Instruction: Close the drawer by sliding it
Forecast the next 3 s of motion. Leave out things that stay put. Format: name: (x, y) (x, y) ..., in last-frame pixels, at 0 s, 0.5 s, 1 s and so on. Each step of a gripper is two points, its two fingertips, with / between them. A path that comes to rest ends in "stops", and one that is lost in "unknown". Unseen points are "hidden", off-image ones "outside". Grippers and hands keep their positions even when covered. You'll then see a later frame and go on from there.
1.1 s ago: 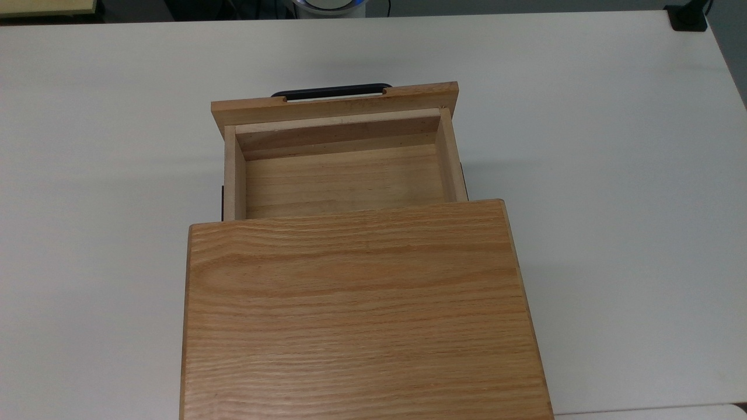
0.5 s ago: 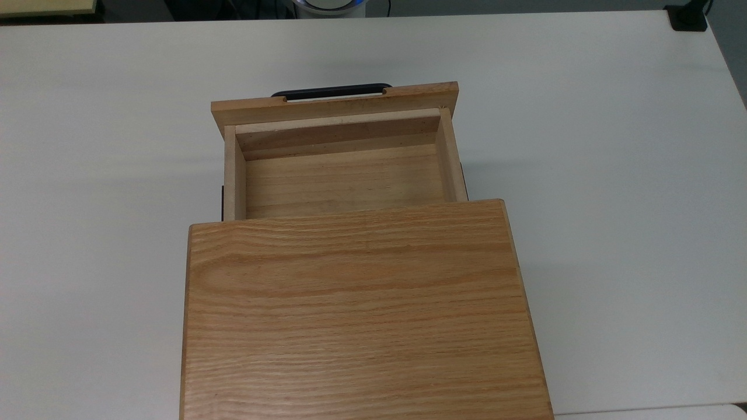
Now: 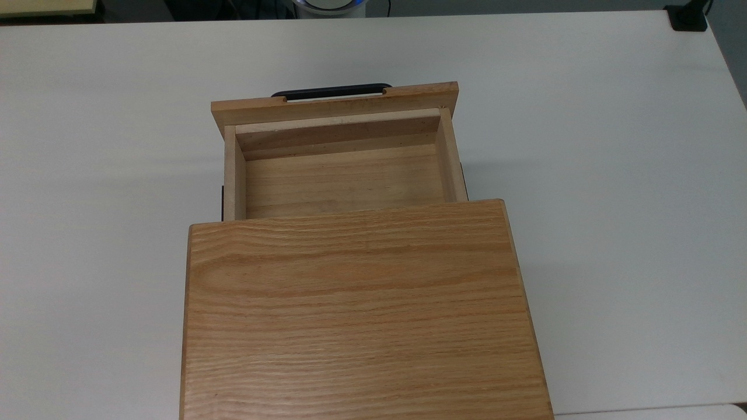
wooden drawer with black handle: (344, 184) (344, 184) (348, 216) (354, 269) (359, 317) stops
black robot gripper: outside (294, 41)/(300, 41) (330, 116)/(335, 116) (347, 175)/(353, 175) (355, 220)/(361, 220) (352, 193)/(357, 193) (316, 82)/(335, 82)

